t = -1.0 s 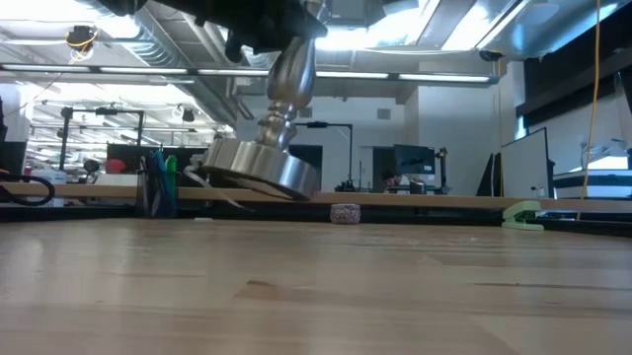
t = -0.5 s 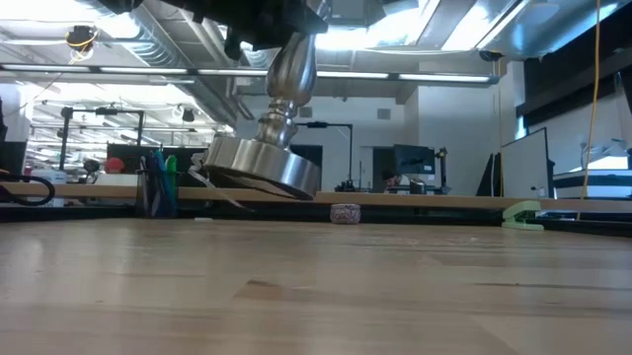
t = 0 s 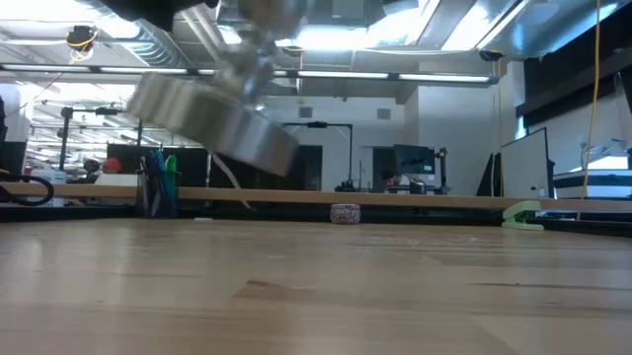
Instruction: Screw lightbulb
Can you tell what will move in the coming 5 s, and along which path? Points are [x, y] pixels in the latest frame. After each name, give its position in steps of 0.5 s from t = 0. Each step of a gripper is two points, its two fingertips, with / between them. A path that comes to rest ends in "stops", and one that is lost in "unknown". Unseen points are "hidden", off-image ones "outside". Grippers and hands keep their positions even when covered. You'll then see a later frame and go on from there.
brushed metal lamp base: [239, 75] [280, 101] [286, 132] [274, 131] [235, 131] [212, 130] stops
white lightbulb: hidden hidden hidden [436, 94] [449, 161] [457, 204] [459, 212] [461, 214] [463, 214] [465, 214] [478, 215]
robot's left gripper: outside outside [325, 60]/[327, 52] [313, 97]/[317, 86] [246, 103]/[241, 85] [175, 136]/[167, 121] [136, 147]/[125, 135] [165, 70]/[160, 47] [159, 24]/outside [163, 55]/[134, 30] [168, 75]/[146, 52]
robot's right gripper: outside outside outside/[378, 0] [433, 119]/[431, 126] [463, 214]/[457, 213] [469, 248]/[461, 244] [491, 205]/[472, 201] [469, 33]/[453, 61] [521, 20]/[480, 55] [532, 46]/[491, 77] [536, 80]/[493, 109]

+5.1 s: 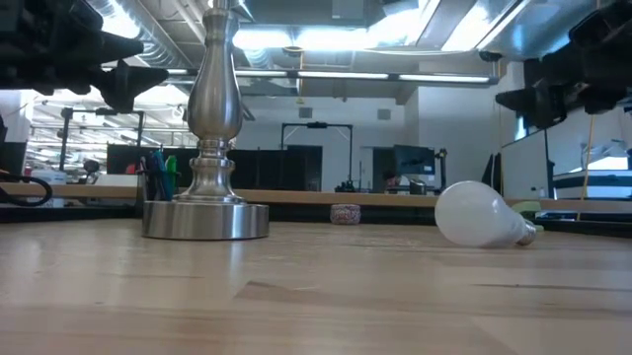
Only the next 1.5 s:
white lightbulb: [481, 215] [475, 215] [469, 215] [462, 214]
robot's right gripper: [534, 83]/[493, 110] [591, 64]/[516, 92] [589, 69]/[515, 95] [589, 70]/[515, 96]

